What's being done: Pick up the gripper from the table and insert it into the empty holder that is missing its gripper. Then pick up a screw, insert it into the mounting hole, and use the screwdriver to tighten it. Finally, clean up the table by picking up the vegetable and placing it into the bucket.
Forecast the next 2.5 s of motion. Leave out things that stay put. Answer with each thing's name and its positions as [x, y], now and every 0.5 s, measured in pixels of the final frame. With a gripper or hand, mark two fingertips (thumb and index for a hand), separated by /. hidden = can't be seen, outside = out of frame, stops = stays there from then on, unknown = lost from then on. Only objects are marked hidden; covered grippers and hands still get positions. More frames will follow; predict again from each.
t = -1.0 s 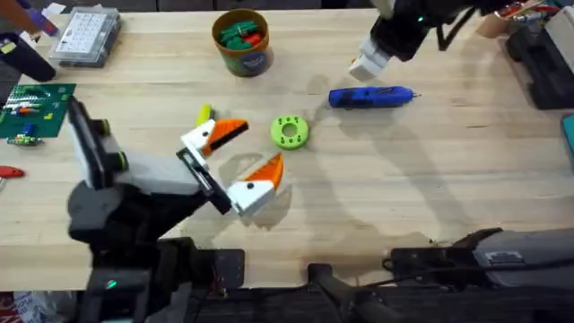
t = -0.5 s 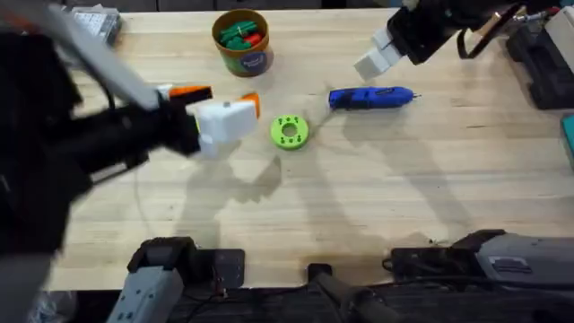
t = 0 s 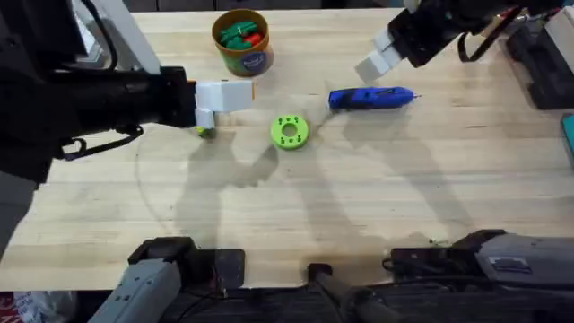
blue electric screwdriver: [371, 97] [371, 97] [371, 97] [371, 103] [371, 113] [370, 118]
left gripper: [206, 84]/[253, 84] [203, 87]/[250, 88] [200, 90]/[248, 93] [193, 92]/[241, 96] [184, 95]/[232, 99] [178, 97]/[226, 101]
right gripper: [359, 66]/[398, 43] [369, 66]/[412, 45] [379, 66]/[427, 48] [393, 72]/[444, 56] [409, 83]/[463, 69] [419, 90]/[474, 76]
human hand: outside outside [377, 170]/[387, 164] [373, 158]/[386, 151] [367, 139]/[384, 128] [363, 127]/[383, 115]

